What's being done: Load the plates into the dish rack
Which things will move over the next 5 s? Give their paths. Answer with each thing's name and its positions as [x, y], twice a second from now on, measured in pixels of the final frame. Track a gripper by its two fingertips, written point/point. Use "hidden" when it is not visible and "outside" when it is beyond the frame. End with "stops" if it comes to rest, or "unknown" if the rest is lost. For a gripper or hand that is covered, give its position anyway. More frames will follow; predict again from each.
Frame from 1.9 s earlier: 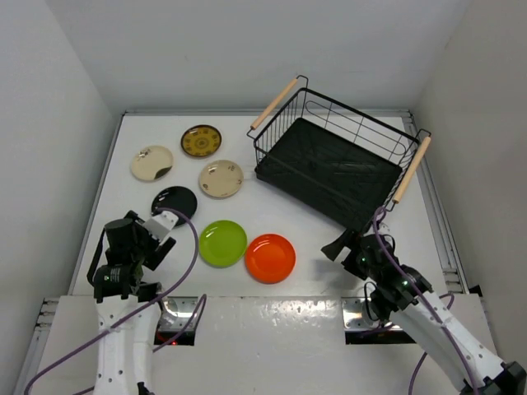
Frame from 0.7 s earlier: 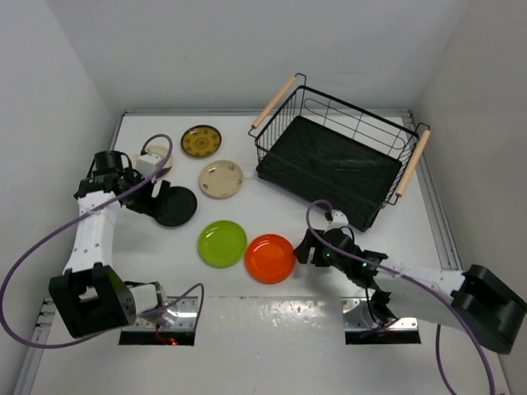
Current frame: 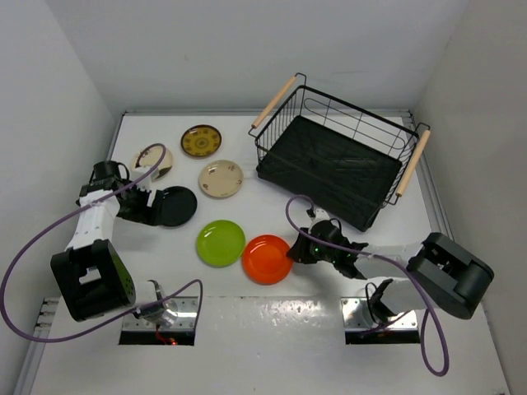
orange plate: [267, 259] [278, 201] [307, 149] [348, 125] [367, 135] [369, 135] [366, 141] [369, 141] [371, 145] stops
robot's left gripper: [136, 216]/[160, 222] [138, 214]/[161, 219] [139, 201]/[162, 206] [144, 181]/[166, 188] [151, 156]/[173, 166] [162, 164]/[183, 174] [162, 169]/[182, 179] [156, 178]/[177, 188] [156, 179]/[177, 192] [149, 180]/[169, 183] [153, 202]/[168, 202]
robot's right gripper: [289, 254]/[291, 254] [290, 222]/[290, 222] [342, 108]/[342, 108] [374, 102]/[374, 102] [381, 121]/[381, 121] [383, 119]/[383, 119] [379, 125]/[379, 125] [384, 128]/[385, 127] [379, 137]/[396, 122] [364, 116]/[388, 96] [346, 116]/[368, 92]

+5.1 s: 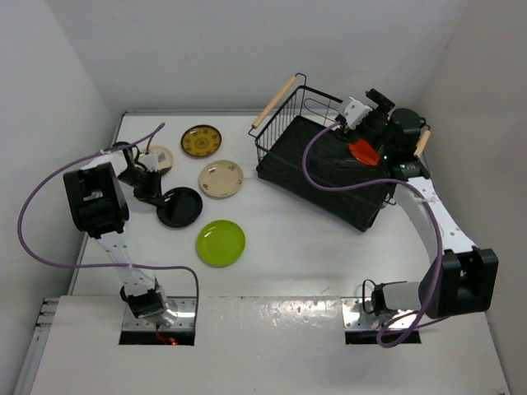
black plate: [179, 207] [175, 187] [219, 147] [225, 144] [228, 141] [308, 81] [340, 104] [365, 137] [368, 144] [366, 148] [366, 151]
robot's left gripper: [161, 205]/[163, 205] [161, 175]/[161, 175] [207, 127]/[207, 127] [213, 125]/[213, 125] [213, 101]/[224, 123] [160, 96]/[182, 106] [165, 138]/[186, 146] [167, 141]/[189, 150] [168, 141]/[189, 150] [170, 141]/[191, 150] [161, 147]/[184, 152]
robot's right gripper: [343, 117]/[365, 93] [318, 114]/[337, 86] [247, 131]/[253, 119] [241, 133]/[242, 132] [246, 125]/[246, 125] [331, 64]/[331, 64] [365, 115]/[365, 115] [379, 129]/[379, 129] [378, 134]/[378, 134] [376, 138]/[378, 136] [374, 133]/[397, 114]

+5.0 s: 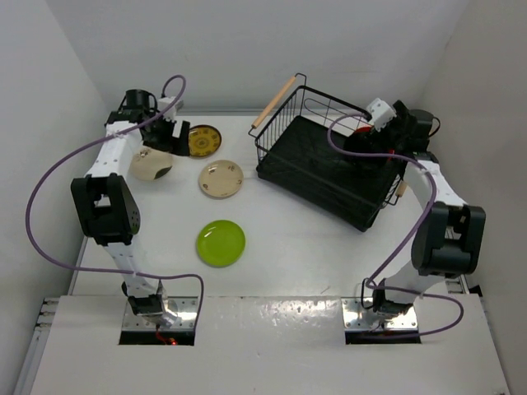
cream plate with dark patch: [152, 163] [152, 163] [156, 163] [156, 162] [198, 149] [226, 141] [231, 137] [296, 94] [347, 128] [361, 145] [361, 152]
robot's left gripper: [164, 147]/[187, 153] [123, 166]/[146, 159] [135, 167]/[143, 164] [139, 159]/[139, 159] [186, 109]/[186, 109] [213, 118]/[213, 118] [214, 110]/[219, 126] [167, 89]/[185, 103] [151, 137]/[174, 143] [145, 139]/[169, 146] [147, 139]/[171, 147]
robot's right gripper: [374, 135]/[396, 116] [346, 115]/[372, 94] [327, 119]/[352, 95] [321, 118]/[345, 91] [276, 116]/[287, 97] [238, 138]/[243, 128] [246, 128]/[246, 128] [326, 68]/[327, 68] [361, 122]/[361, 121] [373, 137]/[373, 136] [375, 146]/[376, 145]

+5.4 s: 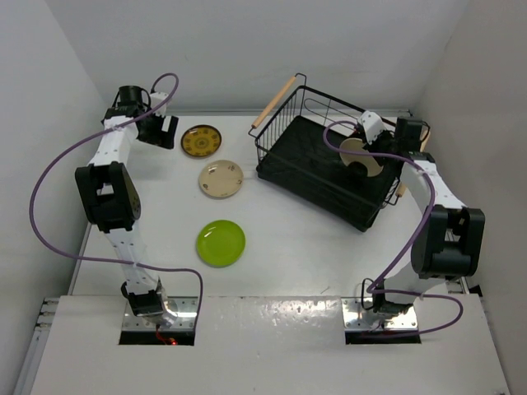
cream plate with dark patch: [361, 157] [364, 150] [366, 144] [366, 150] [365, 153] stops
yellow patterned plate: [201, 141] [201, 141] [201, 141] [201, 141] [201, 141] [201, 141] [202, 141] [206, 143] [202, 134] [198, 97] [237, 111]
robot's left gripper: [148, 138]/[172, 146] [149, 138]/[173, 145] [152, 137]/[175, 145] [151, 137]/[175, 145] [151, 137]/[175, 145] [153, 133]/[177, 140] [171, 139]/[192, 141] [190, 144]/[193, 144] [182, 129]/[182, 129] [166, 43]/[166, 43] [227, 89]/[227, 89]
robot's right gripper: [374, 149]/[374, 149] [375, 143]/[375, 143] [379, 136]/[379, 136] [379, 142]/[379, 142] [377, 147]/[377, 146] [366, 153]/[382, 141] [359, 100]/[385, 82] [337, 102]/[360, 81] [334, 103]/[358, 82] [285, 102]/[294, 88] [267, 120]/[275, 106]

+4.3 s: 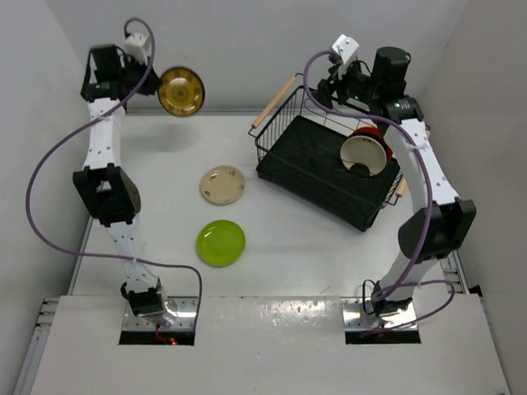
yellow patterned plate: [181, 91] [220, 105] [249, 112] [264, 110] [339, 94] [358, 139] [362, 155] [361, 160] stops
robot's left gripper: [161, 81]/[161, 81] [209, 66]/[209, 66] [237, 98]/[237, 98] [226, 86]/[242, 111] [153, 90]/[181, 96] [163, 116]/[189, 120] [165, 117]/[191, 121] [172, 126]/[195, 130] [184, 173]/[205, 176] [191, 182]/[206, 183] [202, 185]/[213, 187]
robot's right gripper: [310, 93]/[327, 72] [265, 111]/[275, 93] [269, 121]/[273, 113] [282, 108]/[282, 108] [366, 84]/[366, 84] [371, 142]/[371, 142] [375, 154]/[375, 154] [366, 161]/[382, 148] [343, 111]/[372, 101] [263, 165]/[286, 151] [289, 184]/[316, 169]

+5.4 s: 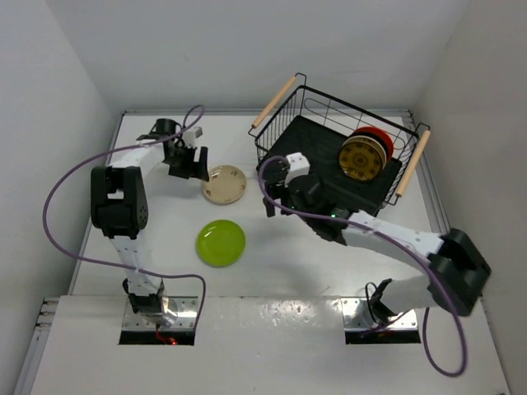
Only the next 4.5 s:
green plate: [221, 243] [221, 243] [222, 221] [224, 190] [313, 100] [354, 148] [355, 164] [359, 159] [359, 162] [357, 165]
robot's left gripper: [189, 177]/[207, 179] [162, 181]/[182, 181] [158, 185]/[178, 184] [158, 185]/[179, 185] [170, 170]/[190, 173] [181, 181]/[199, 184] [182, 181]/[200, 184] [182, 181]/[200, 184] [182, 181]/[200, 184] [188, 183]/[206, 187]
robot's right gripper: [265, 199]/[290, 192] [236, 229]/[251, 224] [239, 243]/[240, 243] [243, 208]/[243, 208] [353, 83]/[353, 83] [369, 141]/[369, 141] [371, 148]/[371, 148] [378, 145]/[378, 145] [376, 151]/[376, 151] [367, 157]/[382, 146]

